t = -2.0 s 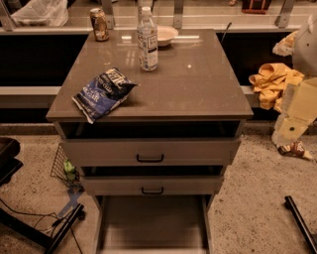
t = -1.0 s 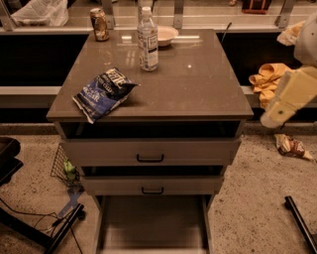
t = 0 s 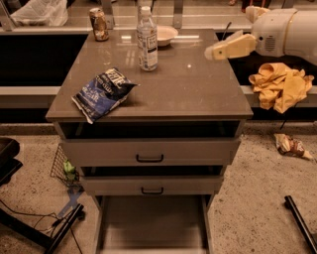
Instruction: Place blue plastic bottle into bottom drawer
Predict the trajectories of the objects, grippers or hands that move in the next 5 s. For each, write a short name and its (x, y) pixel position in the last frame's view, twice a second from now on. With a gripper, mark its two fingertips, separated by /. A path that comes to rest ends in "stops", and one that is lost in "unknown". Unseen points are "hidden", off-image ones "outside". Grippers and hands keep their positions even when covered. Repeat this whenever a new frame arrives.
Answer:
clear plastic water bottle: (148, 41) (148, 41) (148, 41) (148, 41) (148, 41) (148, 41) (141, 43) (140, 43) (148, 36) (159, 30) (170, 33)
robot gripper with cream fingers: (208, 54)/(247, 11) (194, 47)/(235, 9) (181, 41)/(223, 6) (167, 39)/(207, 8) (153, 42)/(186, 17) (139, 46)/(165, 27) (131, 45)/(142, 35) (131, 45)/(141, 36) (138, 38)/(149, 29) (148, 32)/(161, 21) (157, 36)/(175, 23)

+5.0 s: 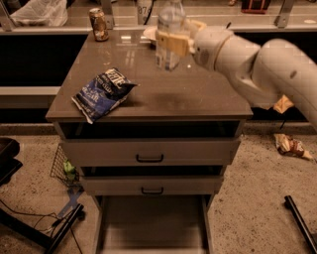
clear plastic water bottle: (170, 33) (161, 78) (173, 143) (185, 191) (179, 193) (161, 205) (146, 215) (136, 216) (130, 218) (124, 220) (118, 223)
robot gripper with cream fingers: (157, 36)/(175, 23) (148, 84)/(167, 67) (161, 149)/(180, 130) (174, 198)/(190, 177) (168, 199)/(185, 180) (152, 212)/(166, 192) (137, 222)/(148, 202) (128, 223)/(137, 204) (123, 225)/(131, 206) (117, 228)/(125, 208) (111, 231)/(119, 211)

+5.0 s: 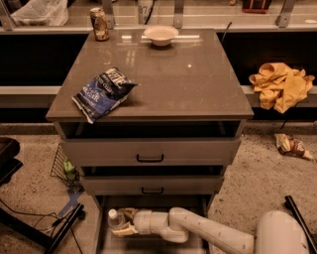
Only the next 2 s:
robot gripper with cream fingers: (111, 231)/(119, 211) (115, 234)/(120, 214) (119, 236)/(123, 216) (119, 233)/(123, 214) (119, 231)/(123, 212)

